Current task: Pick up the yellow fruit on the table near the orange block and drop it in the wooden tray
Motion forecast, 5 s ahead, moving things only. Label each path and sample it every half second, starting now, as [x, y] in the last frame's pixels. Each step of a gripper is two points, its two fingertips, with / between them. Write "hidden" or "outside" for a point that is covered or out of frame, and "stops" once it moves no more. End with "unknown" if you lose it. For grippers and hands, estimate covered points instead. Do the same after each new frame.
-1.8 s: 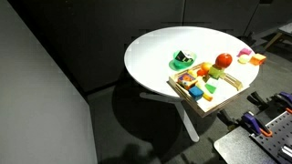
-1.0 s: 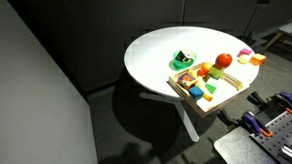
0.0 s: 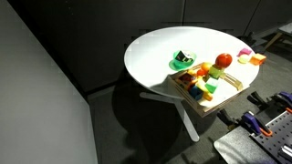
gripper: outside outside [278, 1]/[254, 4] [278, 8]/[255, 9] [278, 8]/[255, 9] [280, 10]/[257, 11] [282, 13]/[258, 13] [271, 20]/[251, 19] [267, 27]/[247, 27] [265, 29]/[246, 29] [265, 29]/[245, 29]

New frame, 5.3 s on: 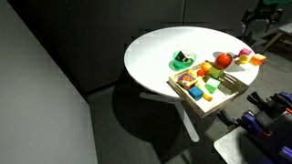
gripper: [264, 32]/[245, 32] [261, 41]/[242, 42] [259, 49]/[240, 49] [257, 53]/[239, 53] [254, 55]/[237, 54] [253, 57]/[236, 55] [253, 57]/[237, 56] [253, 59]/[236, 57] [253, 59]/[237, 57] [249, 60]/[239, 59] [249, 57]/[239, 56]

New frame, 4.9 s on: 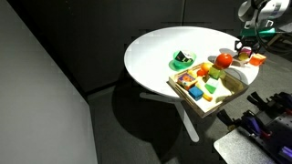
yellow lemon: [243, 56] [245, 50] [244, 46] [243, 43] [243, 41] [244, 41] [241, 42] [235, 42] [228, 42] [225, 44] [225, 47]
gripper: [249, 58]/[238, 57] [251, 51]/[240, 51] [250, 46]/[239, 47] [248, 42]/[237, 44] [248, 42]/[238, 44] [250, 42]/[239, 44] [247, 42]/[237, 44] [238, 38]/[228, 40] [232, 40]/[223, 44] [230, 41]/[222, 46] [231, 45]/[223, 51]

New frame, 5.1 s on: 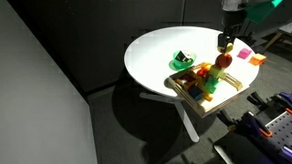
yellow lemon: [225, 47] [221, 53] [218, 60] [216, 66] [214, 74] [209, 87] [203, 100] stops
gripper: [231, 46]/[224, 52] [226, 52]/[220, 58] [223, 58]/[217, 64] [220, 65]/[214, 71] [218, 72]/[213, 78] [219, 72]/[211, 81] [218, 70]/[210, 79] [217, 64]/[207, 72] [214, 57]/[204, 64] [220, 46]/[209, 52] [238, 40]/[224, 46]

